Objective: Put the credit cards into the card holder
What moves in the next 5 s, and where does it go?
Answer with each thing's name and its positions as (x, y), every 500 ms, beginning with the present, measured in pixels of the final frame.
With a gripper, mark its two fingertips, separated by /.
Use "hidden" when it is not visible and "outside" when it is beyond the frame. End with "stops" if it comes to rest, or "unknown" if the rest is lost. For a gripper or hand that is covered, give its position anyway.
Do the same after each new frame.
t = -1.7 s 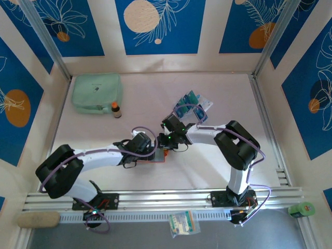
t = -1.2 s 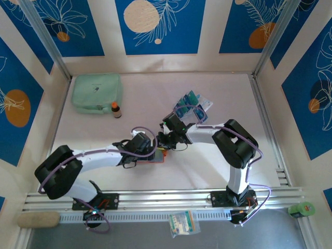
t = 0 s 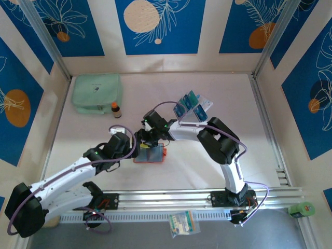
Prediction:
robot's left gripper: (117, 147)/(135, 145) (120, 149)/(138, 147) (121, 150)/(139, 149) (121, 151)/(139, 150) (122, 151)/(140, 151) stops
robot's right gripper: (134, 143)/(141, 145) (135, 142)/(142, 145) (151, 135)/(159, 138) (162, 151)/(171, 150) (172, 149)/(172, 149) (173, 146)/(177, 145) (181, 108)/(187, 109) (181, 107)/(185, 107) (179, 107)/(182, 106) (180, 110)/(183, 109) (180, 110)/(181, 110)

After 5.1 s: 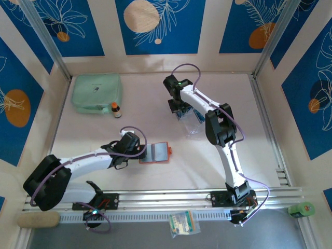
blue credit card: (179, 110) (176, 106) (168, 109) (162, 130) (157, 147) (156, 147) (156, 148) (156, 149) (156, 149) (155, 151) (155, 152)
robot's right gripper: (180, 110)/(181, 110) (178, 107)/(178, 107) (171, 107)/(171, 107) (168, 142)/(168, 142) (161, 146)/(161, 146) (160, 146)/(160, 146) (160, 147)/(160, 147) (161, 148)/(161, 148) (160, 148)/(160, 148) (159, 149)/(159, 149) (159, 151)/(159, 151)

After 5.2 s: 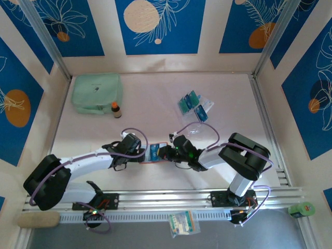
blue credit card: (155, 153) (154, 153) (151, 154) (149, 154) (149, 154) (147, 154) (146, 154) (146, 154) (145, 154) stops
robot's left gripper: (123, 153)/(140, 154) (123, 153)/(140, 154) (123, 153)/(140, 154) (122, 153)/(140, 154) (123, 153)/(140, 154) (122, 153)/(140, 153) (118, 153)/(136, 151) (116, 156)/(135, 154) (116, 156)/(134, 155) (116, 155)/(134, 153) (116, 150)/(135, 147)
robot's right gripper: (159, 152)/(159, 152) (159, 153)/(159, 153) (155, 153)/(155, 153) (156, 149)/(159, 150) (154, 151)/(155, 152) (149, 152)/(149, 152) (151, 150)/(151, 150) (153, 154)/(153, 154) stops

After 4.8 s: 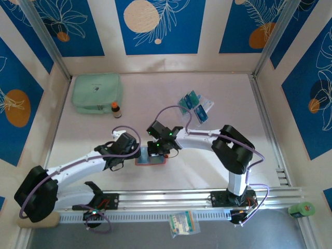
robot's left gripper: (117, 151)/(135, 148) (117, 149)/(135, 147) (123, 146)/(141, 145) (129, 144)/(146, 143) (131, 145)/(148, 144) (132, 144)/(149, 143) (132, 144)/(149, 142) (133, 145)/(150, 143) (135, 147)/(151, 145) (137, 147)/(153, 144) (140, 142)/(154, 139)
robot's right gripper: (151, 154)/(151, 154) (155, 154)/(155, 154) (160, 154)/(160, 154) (163, 156)/(163, 156) (173, 140)/(173, 140) (164, 150)/(164, 150) (162, 157)/(162, 157) stops

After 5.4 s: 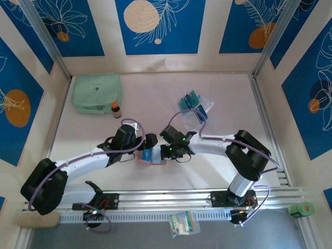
orange card holder: (153, 155) (153, 155) (153, 154) (156, 154) (161, 154) stops
robot's left gripper: (141, 142)/(155, 139) (141, 142)/(155, 138) (141, 142)/(155, 138) (147, 140)/(160, 137) (157, 143)/(170, 140) (163, 149)/(177, 147) (159, 143)/(174, 141) (137, 129)/(153, 124) (129, 138)/(146, 136) (132, 141)/(149, 141) (140, 145)/(157, 148)
robot's right gripper: (164, 156)/(164, 156) (167, 149)/(172, 148) (172, 151)/(172, 151) (172, 151)/(172, 151) (177, 141)/(182, 142) (188, 141)/(193, 143) (187, 143)/(189, 144) (163, 146)/(165, 147) (155, 153)/(156, 153) (165, 159)/(166, 159) (165, 159)/(166, 159)

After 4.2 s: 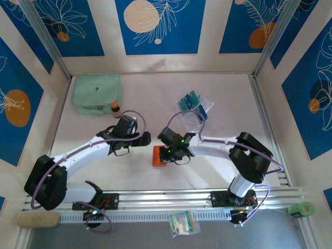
robot's left gripper: (130, 139)/(147, 138) (135, 143)/(153, 145) (142, 148)/(159, 151) (141, 151)/(158, 155) (140, 149)/(158, 155) stops
robot's right gripper: (163, 158)/(164, 158) (165, 159)/(166, 159) (165, 159)/(165, 159) (170, 153)/(170, 153) (173, 150)/(177, 151) (168, 152)/(173, 152) (172, 153)/(172, 153) (170, 153)/(170, 153) (167, 153)/(167, 153) stops

